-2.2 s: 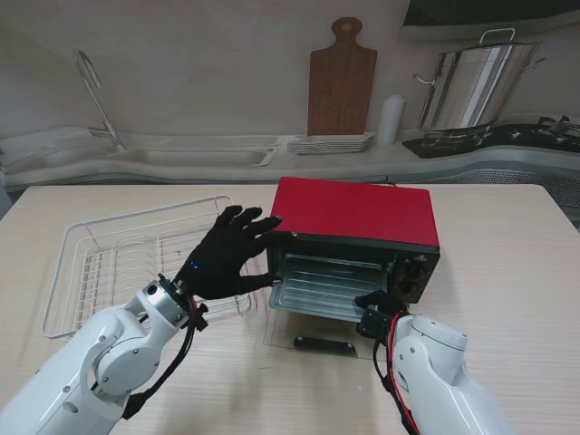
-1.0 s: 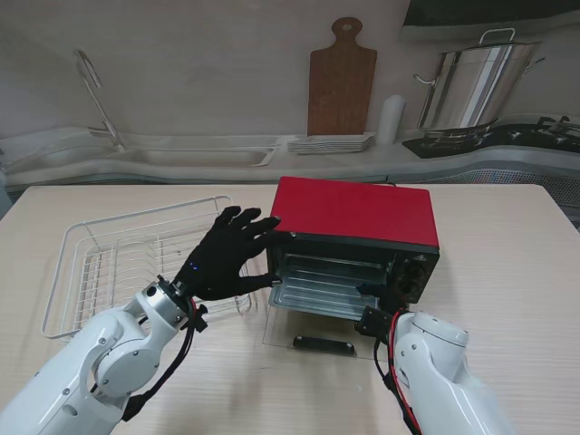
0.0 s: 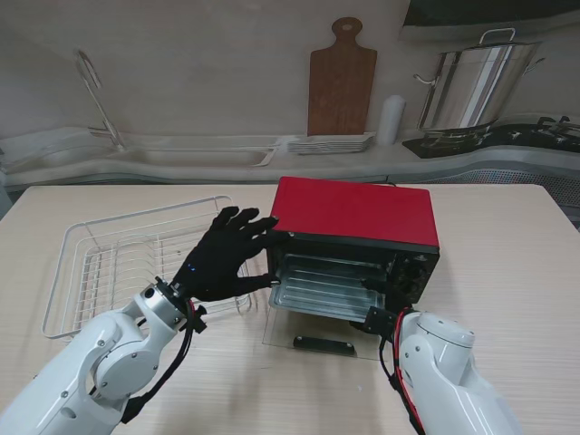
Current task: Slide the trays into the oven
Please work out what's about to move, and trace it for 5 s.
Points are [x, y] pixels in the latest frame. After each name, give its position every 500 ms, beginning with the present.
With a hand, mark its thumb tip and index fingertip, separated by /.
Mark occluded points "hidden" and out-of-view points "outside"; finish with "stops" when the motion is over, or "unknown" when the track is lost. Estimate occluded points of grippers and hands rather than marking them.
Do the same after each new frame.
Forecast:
right robot hand: [362, 283]/[362, 293] [367, 279]/[365, 292] [368, 290]/[366, 294] [368, 298]/[366, 296] [366, 298]/[364, 295] [364, 295]/[362, 292] [362, 290]/[362, 291] [364, 286]/[364, 291] [368, 285]/[367, 293] [374, 288]/[371, 297] [380, 293]/[375, 302]

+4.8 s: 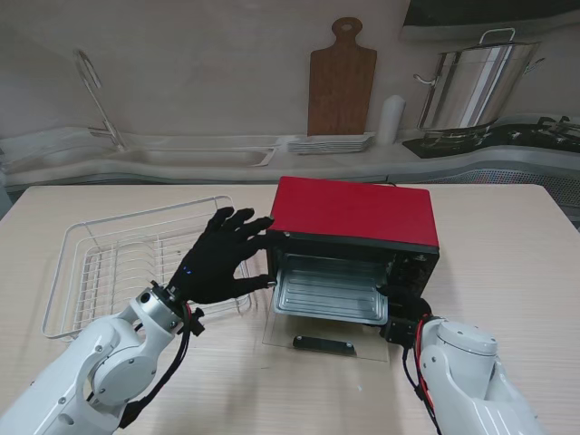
left robot hand: [275, 282]/[288, 235] [276, 283]/[289, 235] [276, 284]/[289, 236] [276, 285]/[290, 237] [276, 286]/[289, 238] [276, 289]/[289, 241] [276, 290]/[289, 242] [275, 291]/[288, 242] stops
right robot hand: [377, 289]/[373, 299] [384, 297]/[378, 307] [391, 305]/[384, 319] [403, 303]/[397, 318] [418, 302]/[414, 313] [405, 313]/[407, 294] [365, 327]/[362, 304] [327, 343]/[320, 317] [308, 361]/[298, 337] [305, 356]/[301, 326] [304, 349]/[302, 317]

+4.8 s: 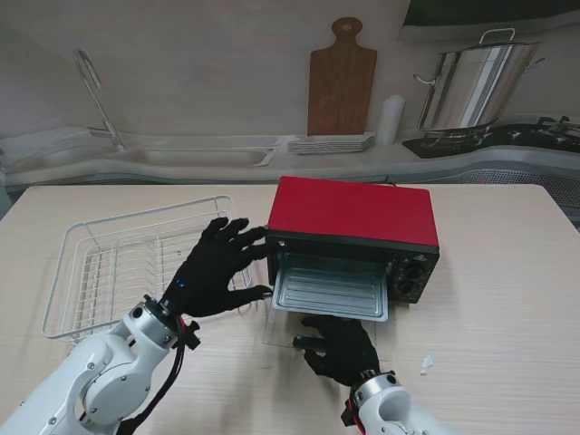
metal baking tray: [331, 285] [332, 277] [333, 269] [334, 261] [335, 255] [336, 252] stops
left robot hand: [271, 294]/[284, 244] [272, 294]/[284, 245] [273, 294]/[285, 245] [273, 297]/[287, 247] [276, 302]/[291, 253] [277, 304]/[293, 255] stops
right robot hand: [305, 353]/[302, 321] [303, 340]/[304, 310] [302, 324]/[303, 299] [299, 314]/[303, 289] [297, 305]/[302, 280] [293, 299]/[301, 274] [290, 294]/[299, 270] [289, 293]/[298, 269] [288, 292]/[298, 268] [289, 297]/[298, 271] [299, 326]/[298, 301]

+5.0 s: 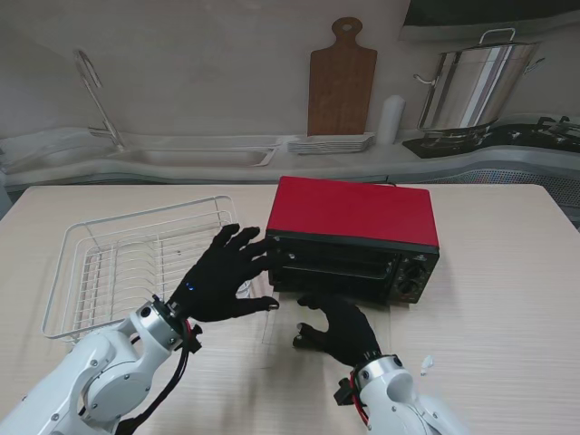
glass oven door with black handle: [328, 324] [328, 324] [328, 324] [328, 323] [329, 318] [330, 298] [333, 276] [334, 266] stops
left robot hand: [277, 305]/[294, 256] [278, 306]/[295, 257] [279, 308]/[295, 259] [279, 309]/[295, 261] [279, 309]/[295, 260] [279, 308]/[295, 259] [278, 308]/[294, 259] [277, 307]/[293, 258] [276, 313]/[290, 263] [285, 321]/[292, 269] [281, 318]/[282, 270]
right robot hand: [299, 326]/[298, 301] [304, 372]/[295, 341] [299, 386]/[294, 353] [296, 398]/[295, 362] [300, 390]/[300, 349] [304, 359]/[307, 317] [305, 321]/[312, 282] [305, 302]/[314, 265] [315, 307]/[322, 267] [327, 324]/[331, 278] [322, 327]/[324, 286]

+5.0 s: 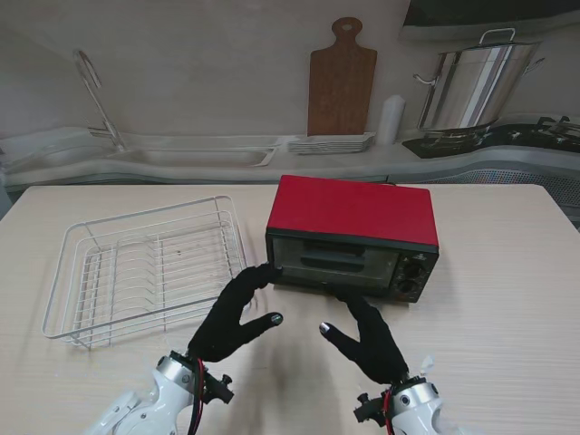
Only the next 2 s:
left robot hand: [281, 318]/[282, 270] [279, 320]/[280, 276] [275, 320]/[275, 278] stops
right robot hand: [322, 327]/[324, 286] [326, 322]/[326, 285] [314, 319]/[312, 279] stops

